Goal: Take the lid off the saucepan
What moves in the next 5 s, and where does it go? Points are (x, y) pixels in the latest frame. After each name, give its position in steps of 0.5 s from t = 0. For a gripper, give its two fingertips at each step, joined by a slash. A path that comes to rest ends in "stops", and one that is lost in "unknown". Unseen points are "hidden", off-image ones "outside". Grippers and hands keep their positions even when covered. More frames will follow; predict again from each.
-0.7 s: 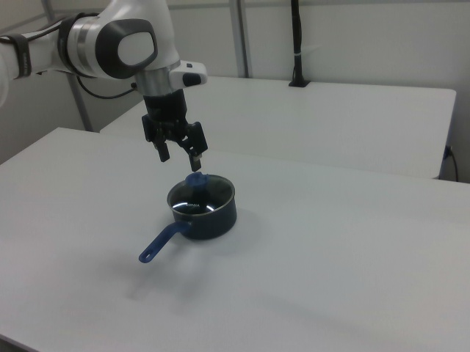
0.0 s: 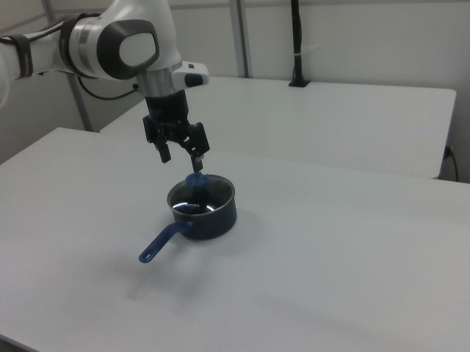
glass lid with blue knob: (201, 194) (201, 194) (201, 194) (201, 194) (201, 194) (200, 193) (200, 190) (202, 185) (240, 210) (283, 239) (300, 263)
robot gripper: (166, 161)/(198, 171) (171, 165)/(201, 174) (176, 168)/(205, 178) (180, 171)/(208, 181) (180, 171)/(207, 181) (183, 175)/(205, 182) (186, 175)/(205, 181) (188, 170)/(209, 176) (227, 195)/(249, 201) (269, 223)/(294, 230) (285, 246)/(311, 254)

